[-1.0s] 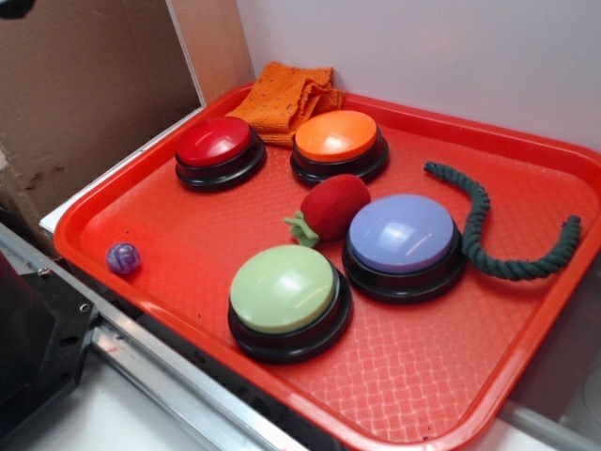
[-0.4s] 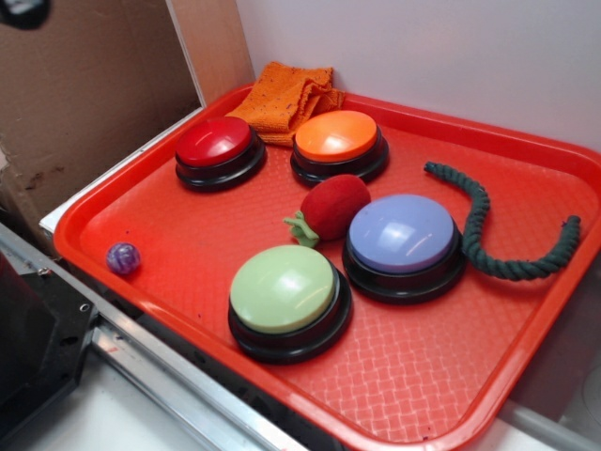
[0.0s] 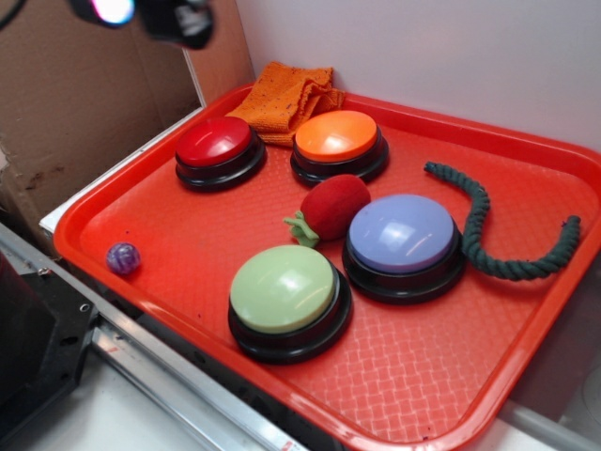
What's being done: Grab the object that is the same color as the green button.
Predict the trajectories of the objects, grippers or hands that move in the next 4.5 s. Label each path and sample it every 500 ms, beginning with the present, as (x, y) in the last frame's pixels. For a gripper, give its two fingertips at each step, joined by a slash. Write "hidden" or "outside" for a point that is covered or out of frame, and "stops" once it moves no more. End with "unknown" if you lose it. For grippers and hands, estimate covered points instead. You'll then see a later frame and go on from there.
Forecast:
dark green rope: (479, 244) (479, 244) (479, 244) (479, 244) (479, 244) (478, 243) (474, 241) (426, 195) (277, 93) (208, 93)
robot's right gripper: (130, 26)/(195, 37) (305, 81)/(388, 74) (411, 131)/(497, 126) (434, 175)/(515, 179) (447, 199)/(527, 208) (464, 203)/(509, 209) (457, 207)/(485, 210) (417, 119)/(443, 124) (291, 2)/(314, 3) outside

